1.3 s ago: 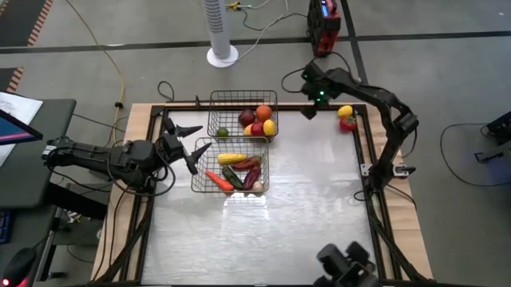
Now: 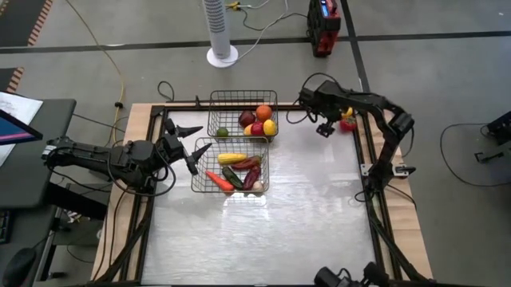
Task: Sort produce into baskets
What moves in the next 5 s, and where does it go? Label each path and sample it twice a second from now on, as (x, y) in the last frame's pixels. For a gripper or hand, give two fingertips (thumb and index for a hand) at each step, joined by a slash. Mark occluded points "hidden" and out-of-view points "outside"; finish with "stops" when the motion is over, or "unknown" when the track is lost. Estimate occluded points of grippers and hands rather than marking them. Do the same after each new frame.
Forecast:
red pomegranate: (348, 124) (343, 128) (337, 133) (331, 138) (328, 148) (324, 158) (322, 164) (324, 164) (305, 151) (272, 129) (247, 118)
robot's right gripper: (336, 130)/(346, 114) (337, 132)/(350, 120) (329, 147)/(341, 135) (321, 145)/(332, 131) (327, 142)/(341, 131) (317, 161)/(330, 149) (314, 165)/(326, 152) (319, 170)/(330, 157) (306, 164)/(315, 151) (261, 125)/(270, 110) (249, 124)/(258, 108)

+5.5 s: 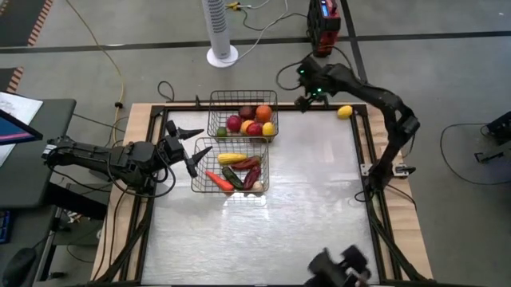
yellow lemon: (345, 112) (345, 112) (342, 113) (336, 117) (324, 126) (319, 129) (321, 128) (309, 125) (276, 119) (257, 116) (267, 126)
robot's right gripper: (301, 105)/(315, 93) (328, 109)/(344, 102) (332, 115)/(348, 107) (327, 125)/(343, 117) (314, 135)/(327, 124) (310, 131)/(324, 121) (312, 132)/(325, 123) (312, 136)/(321, 128) (271, 118)/(279, 107) (248, 121)/(255, 107) (262, 127)/(270, 111)

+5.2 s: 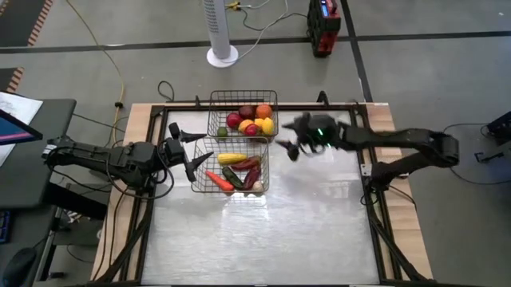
robot's left gripper: (207, 136)/(213, 152) (209, 143)/(215, 157) (198, 141)/(203, 154) (200, 148)/(206, 162) (197, 150)/(202, 165) stops
robot's right gripper: (274, 140)/(281, 125) (298, 159)/(304, 144) (309, 162)/(314, 148) (313, 160)/(318, 147) stops

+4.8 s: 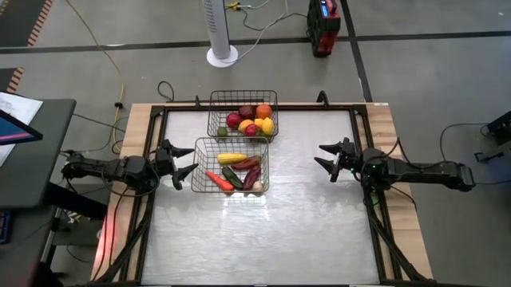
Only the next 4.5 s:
black computer mouse: hidden (16, 252) (17, 254) (18, 256) (18, 256) (18, 256) (18, 256) (20, 257) (20, 260) (18, 263)
human hand: outside (11, 234)/(31, 234) outside outside (0, 282)/(2, 269) (0, 280)/(2, 268) (1, 267)/(8, 259) (1, 254)/(15, 247) (0, 262)/(14, 248) (1, 264)/(16, 249)

